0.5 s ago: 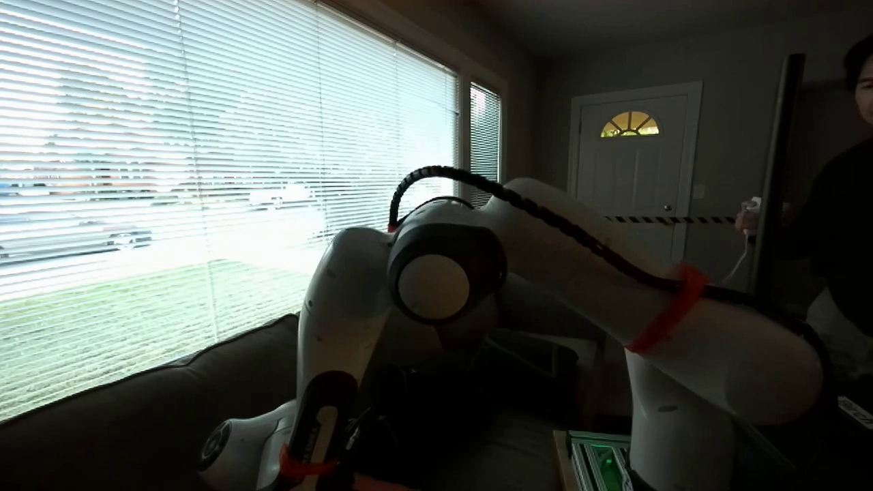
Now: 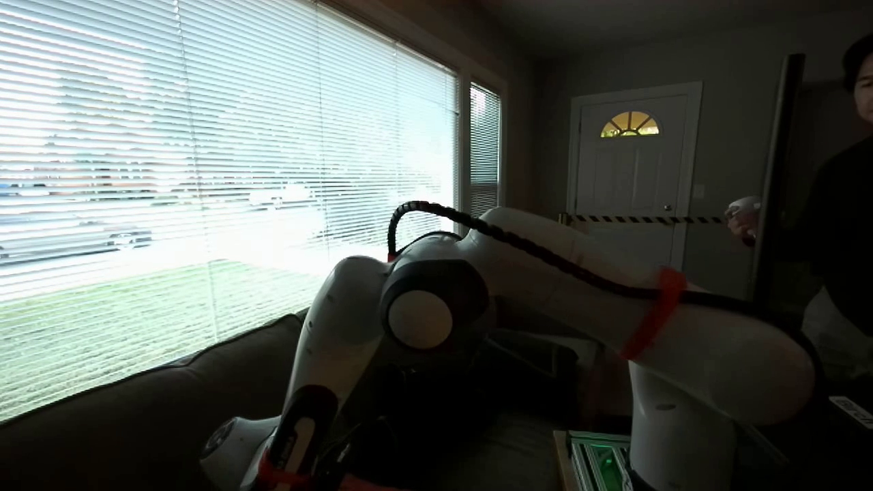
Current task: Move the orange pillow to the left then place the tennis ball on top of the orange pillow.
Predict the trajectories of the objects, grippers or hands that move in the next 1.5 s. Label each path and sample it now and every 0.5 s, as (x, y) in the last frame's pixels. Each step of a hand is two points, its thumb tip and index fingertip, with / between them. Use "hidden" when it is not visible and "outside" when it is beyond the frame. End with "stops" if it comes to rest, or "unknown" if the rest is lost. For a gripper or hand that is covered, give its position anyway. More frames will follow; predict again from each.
white VR controller: (745, 214) (755, 199) (759, 185) (768, 154)
human hand: (742, 206)/(727, 215) (755, 193)/(744, 202) (758, 177)/(747, 185) (765, 146)/(757, 155)

